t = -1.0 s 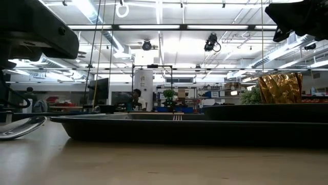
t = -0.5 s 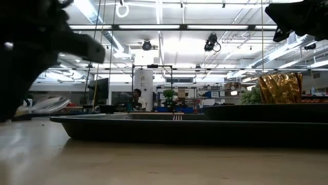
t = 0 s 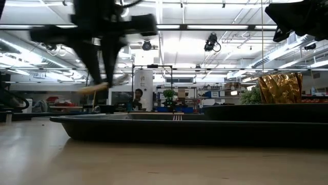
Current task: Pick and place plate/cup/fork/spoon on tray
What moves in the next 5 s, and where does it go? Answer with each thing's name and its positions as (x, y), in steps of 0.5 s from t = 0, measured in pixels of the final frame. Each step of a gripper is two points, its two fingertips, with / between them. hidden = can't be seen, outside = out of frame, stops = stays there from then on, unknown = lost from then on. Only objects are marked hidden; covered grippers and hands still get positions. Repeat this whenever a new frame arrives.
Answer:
metal spoon with wooden handle: (102, 86) (124, 104) (146, 122) stops
robot's left gripper: (99, 89)/(105, 88) (146, 109)/(152, 109) (137, 125)/(147, 124) (141, 103)/(155, 102) (207, 54)/(213, 57) (189, 27)/(190, 30) (142, 18)/(136, 15) (105, 11)/(102, 7) outside outside (75, 21)/(75, 21)
robot's right gripper: (275, 19)/(273, 21) (275, 19)/(273, 21) (275, 19)/(273, 21) (275, 19)/(273, 21) (275, 19)/(273, 21) (275, 19)/(273, 21) (275, 19)/(273, 21) (276, 18)/(273, 20) (276, 18)/(273, 20) (276, 18)/(273, 20) (274, 37)/(271, 38)

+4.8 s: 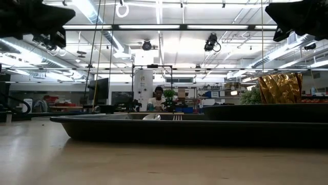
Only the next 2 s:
robot's left gripper: (74, 12)/(74, 12) (75, 20)/(75, 19) stops
robot's right gripper: (275, 18)/(273, 20) (276, 55)/(273, 55) stops

